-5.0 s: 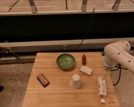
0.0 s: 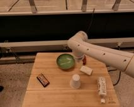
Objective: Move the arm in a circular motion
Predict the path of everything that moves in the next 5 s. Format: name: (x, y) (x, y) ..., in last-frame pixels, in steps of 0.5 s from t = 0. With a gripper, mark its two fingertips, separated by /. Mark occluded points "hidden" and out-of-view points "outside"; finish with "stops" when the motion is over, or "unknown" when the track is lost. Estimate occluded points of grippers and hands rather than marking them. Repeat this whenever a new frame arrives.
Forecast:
robot's right gripper: (79, 67)/(76, 59) (79, 65)/(78, 63) (83, 65)/(82, 64) (83, 65)/(83, 64) (82, 65)/(82, 64) (83, 66)/(83, 64) (82, 66)/(82, 65) stops

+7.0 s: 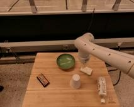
robot's right gripper: (82, 67)/(82, 66) (90, 67)/(89, 66) (94, 65)/(94, 64) (88, 61)/(88, 60) (83, 61)/(82, 60) (78, 64)/(77, 63) (77, 73)/(76, 72) (87, 77)/(86, 76) (96, 74)/(95, 72) (93, 68)/(92, 67) (86, 65)/(85, 64)

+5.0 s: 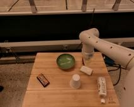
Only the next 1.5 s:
robot's right gripper: (86, 65)/(85, 64) (80, 65)/(79, 64) (73, 71)/(72, 70) (76, 72)/(75, 71)

